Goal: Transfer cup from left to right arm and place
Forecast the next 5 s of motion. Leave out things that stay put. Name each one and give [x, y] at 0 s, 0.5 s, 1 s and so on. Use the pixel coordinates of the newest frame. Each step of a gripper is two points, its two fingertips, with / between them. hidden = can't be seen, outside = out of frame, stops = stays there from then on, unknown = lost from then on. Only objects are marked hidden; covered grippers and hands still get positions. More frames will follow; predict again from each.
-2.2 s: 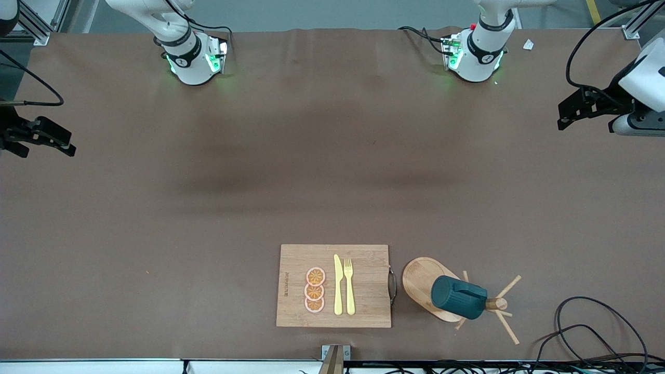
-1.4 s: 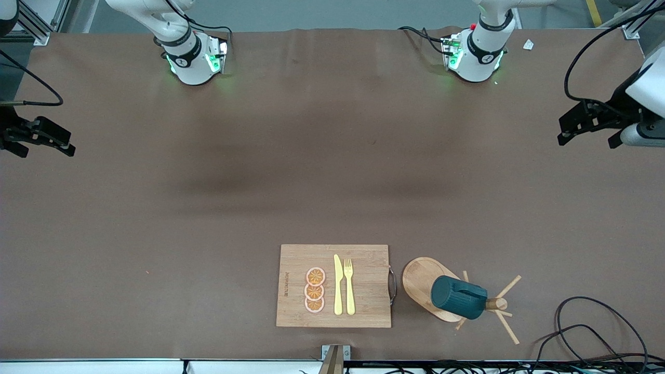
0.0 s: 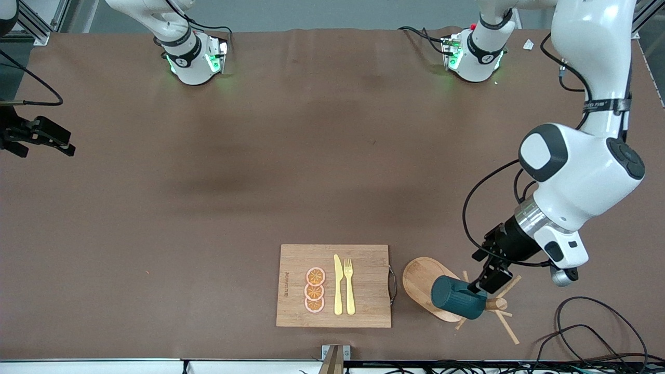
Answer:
dark teal cup: [458, 297] [458, 297] [458, 297] [458, 298] [458, 300] [455, 302] [446, 302] [406, 286] [345, 248] [325, 226] [315, 209]
robot's left gripper: [471, 289]/[475, 260] [475, 309]/[470, 277] [464, 310]/[458, 278] [460, 313]/[454, 282] [460, 315]/[452, 283] [457, 314]/[451, 288] [449, 314]/[442, 288] [405, 295]/[403, 270] [331, 249]/[349, 236] [302, 223]/[324, 216] [300, 204]/[324, 198]

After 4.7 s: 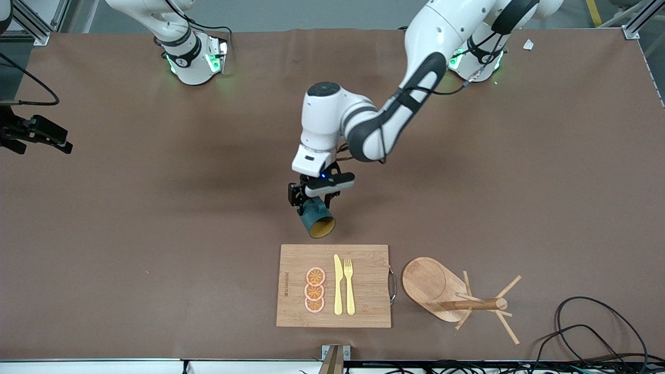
dark teal cup: [317, 217] [314, 203] [313, 192] stops
robot's left gripper: [300, 213]/[324, 207] [300, 199]/[323, 193] [301, 193]/[324, 189] [298, 185]/[323, 181] [290, 160]/[316, 153] [285, 129]/[311, 118] [322, 139]/[352, 121] [409, 179]/[444, 161] [500, 189]/[541, 176] [557, 156]/[605, 151] [570, 141]/[617, 140]
robot's right gripper: [26, 150]/[69, 150] [26, 149]/[69, 148] [27, 149]/[69, 148] [27, 149]/[70, 148] [27, 148]/[70, 148] [61, 152]/[102, 148] [131, 162]/[167, 163] [202, 164]/[234, 167] [246, 169]/[276, 172] [265, 174]/[293, 178] [276, 179]/[304, 183]

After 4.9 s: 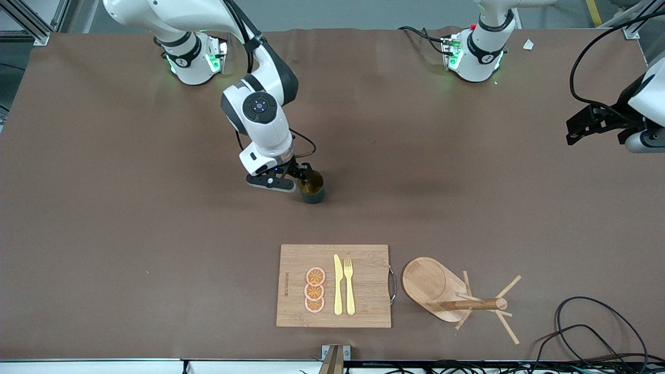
dark teal cup: [311, 187] [311, 187] [311, 187] [309, 187] [304, 186] [271, 185] [216, 182] [172, 181] [159, 184] stops
robot's left gripper: [569, 142]/[616, 141] [569, 134]/[615, 133] [564, 134]/[610, 134] [563, 134]/[610, 135] [563, 135]/[609, 135] [564, 135]/[610, 135] [565, 135]/[611, 135] [565, 135]/[611, 135] [557, 135]/[603, 136] [552, 135]/[598, 137] [548, 139]/[594, 141]
robot's right gripper: [274, 178]/[303, 182] [282, 181]/[306, 185] [289, 183]/[307, 186] [298, 186]/[302, 187] [299, 188]/[300, 188] [259, 188]/[260, 188] [193, 190]/[194, 189] [159, 190]/[160, 189] [142, 195]/[142, 194] [148, 197]/[148, 196] [152, 199]/[152, 197]

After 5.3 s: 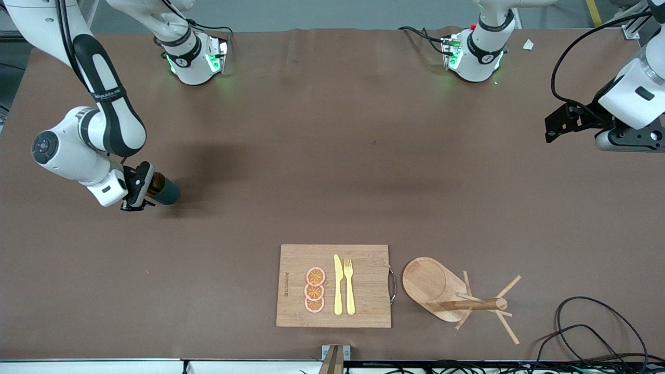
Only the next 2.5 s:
robot's right gripper: [151, 204]/[156, 192] [144, 209]/[153, 182] [99, 209]/[118, 182] [70, 186]/[100, 169] [21, 163]/[62, 154] outside/[44, 150]

